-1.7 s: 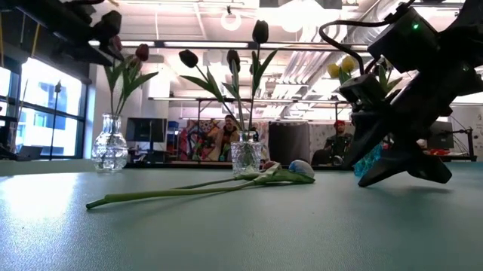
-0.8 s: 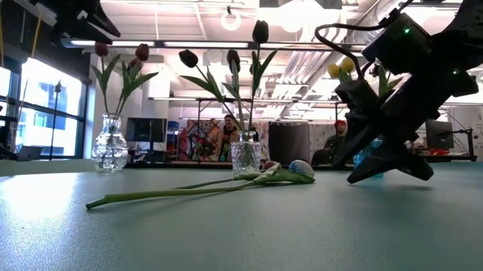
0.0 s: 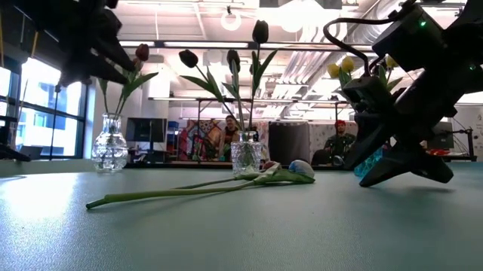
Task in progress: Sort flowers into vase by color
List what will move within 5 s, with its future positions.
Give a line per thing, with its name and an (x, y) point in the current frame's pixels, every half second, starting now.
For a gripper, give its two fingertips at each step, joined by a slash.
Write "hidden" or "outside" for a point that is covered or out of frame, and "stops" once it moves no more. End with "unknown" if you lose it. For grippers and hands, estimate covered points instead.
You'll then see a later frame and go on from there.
red tulip: (238, 178) (238, 178) (238, 178) (240, 178) (240, 177) (241, 166) (242, 152) (243, 143) hidden hidden (141, 26)
blue and white tulip: (226, 187) (226, 187) (226, 187) (226, 187) (226, 187) (231, 187) (238, 186) stops
robot's left gripper: (128, 82)/(134, 71) (177, 117)/(184, 106) (230, 163)/(238, 151) (240, 195)/(250, 187) (237, 161)/(242, 158) (223, 198)/(233, 195) (230, 193)/(231, 193) (229, 100)/(229, 100) (210, 0)/(210, 0) outside (145, 26)/(145, 26)
robot's right gripper: (350, 171)/(364, 186) (350, 172)/(364, 186) (354, 173)/(366, 187) (366, 175)/(379, 191) (370, 177)/(382, 192) (369, 176)/(381, 192) (367, 176)/(379, 191) (360, 176)/(372, 189) (354, 175)/(365, 186) (352, 174)/(363, 184) (355, 177)/(366, 186)

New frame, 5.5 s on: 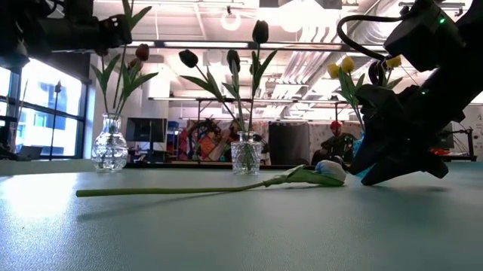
red tulip: (128, 39) (127, 54) (123, 84) (121, 92) stops
robot's left gripper: (132, 35)/(132, 35) (131, 50)/(131, 50) (125, 54)/(129, 52) (127, 33)/(134, 32) (123, 47)/(130, 46) (125, 26)/(131, 24) outside outside (223, 2)/outside (254, 75)/(258, 65) (272, 152)/(280, 146)
robot's right gripper: (356, 177)/(367, 187) (356, 178)/(367, 187) (356, 178)/(367, 187) (359, 180)/(372, 191) (336, 167)/(349, 181) (340, 167)/(354, 182) (337, 163)/(350, 179) (342, 168)/(355, 183) (346, 170)/(359, 185) (302, 97)/(307, 118) (330, 93)/(337, 111)

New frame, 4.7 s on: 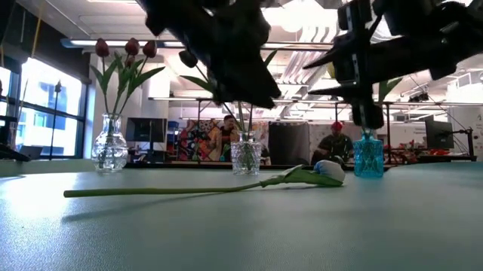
blue and white tulip: (237, 187) (237, 186) (237, 184) (265, 145) (270, 162) (266, 171) (260, 173) (254, 176) (264, 139) (277, 92) (279, 49)
black tulip: (255, 80) (255, 80) (255, 80) (255, 80) (255, 80) (255, 80) (255, 80) (255, 80) (248, 80) (240, 80) (238, 80)
robot's left gripper: (272, 105)/(277, 96) (270, 168)/(279, 161) (268, 206)/(276, 203) (281, 157)/(281, 157) (289, 63)/(289, 63) (261, 164)/(268, 163) (260, 161)/(265, 161) (256, 178)/(261, 179) (259, 190)/(260, 190) (275, 132)/(275, 131) (294, 0)/(294, 0)
robot's right gripper: (304, 72)/(308, 93) (345, 103)/(353, 121) (356, 114)/(364, 131) (365, 95)/(374, 116) (349, 45)/(354, 69) (357, 76)/(367, 98) (359, 81)/(369, 102) (350, 91)/(360, 110) (350, 91)/(360, 110) (349, 89)/(359, 109) (321, 12)/(321, 33)

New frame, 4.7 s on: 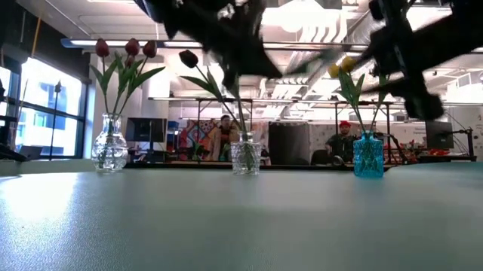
blue and white tulip: (282, 74) (277, 33) (272, 1) (271, 1) (272, 1) (278, 4) (283, 17) (258, 51) (256, 69) (262, 86) (268, 86)
robot's left gripper: (281, 82)/(281, 82) outside outside outside outside outside outside outside outside outside outside
robot's right gripper: (344, 78)/(353, 98) outside/(312, 14) outside/(298, 2) outside outside outside (278, 11)/(278, 11) (250, 50)/(250, 50) (248, 57)/(253, 61) (252, 25)/(265, 38) (278, 17)/(290, 31)

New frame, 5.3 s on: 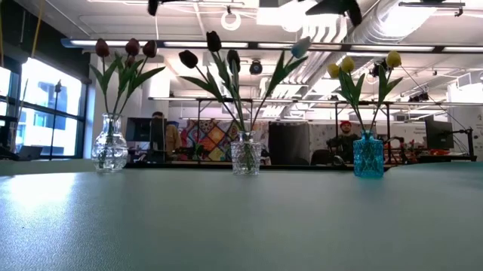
robot's left gripper: outside (169, 4)/(169, 3) (138, 17)/(138, 17) (128, 27)/(128, 27) (127, 13)/(127, 13) (141, 31)/(141, 31) (141, 25)/(141, 25) (123, 34)/(123, 34) (132, 48)/(132, 48) (127, 48)/(127, 48) (123, 55)/(123, 55)
robot's right gripper: (297, 2)/(303, 15) (286, 9)/(286, 10) (297, 0)/(297, 0) outside outside outside outside (378, 17)/(378, 17) (378, 21)/(378, 21) (380, 28)/(380, 28) (383, 29)/(383, 29)

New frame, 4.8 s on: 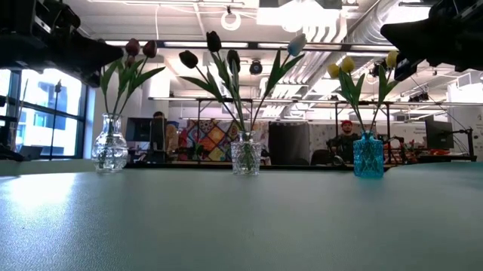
robot's left gripper: (123, 54)/(123, 54) (123, 58)/(123, 58) (124, 63)/(124, 63) (124, 64)/(124, 64) (123, 62)/(123, 62) (128, 73)/(128, 73) stops
robot's right gripper: (382, 30)/(382, 30) (387, 30)/(387, 30) (386, 33)/(386, 33) (386, 36)/(386, 36) (387, 45)/(387, 45) (385, 59)/(385, 59) (385, 65)/(385, 65) stops

